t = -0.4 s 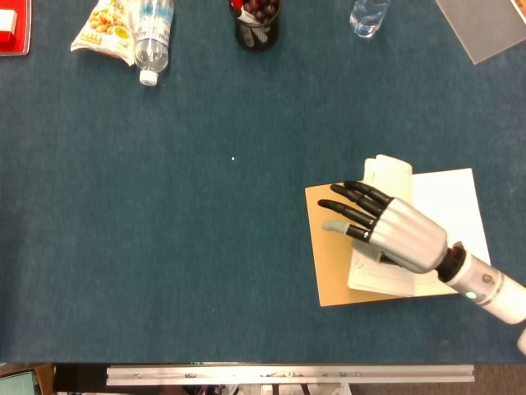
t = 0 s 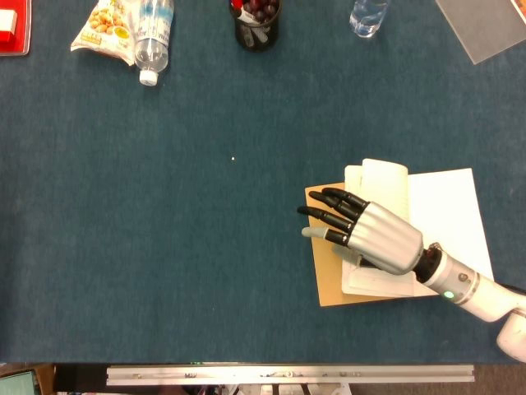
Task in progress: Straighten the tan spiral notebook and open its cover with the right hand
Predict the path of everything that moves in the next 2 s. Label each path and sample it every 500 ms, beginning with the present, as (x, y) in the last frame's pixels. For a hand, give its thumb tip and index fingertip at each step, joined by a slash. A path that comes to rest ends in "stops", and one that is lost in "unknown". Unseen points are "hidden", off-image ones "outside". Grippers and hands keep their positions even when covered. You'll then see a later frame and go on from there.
robot hand: (333, 249)/(302, 232) (334, 235)/(303, 217) (374, 209)/(344, 189) (450, 198)/(420, 170) (524, 200)/(521, 170)

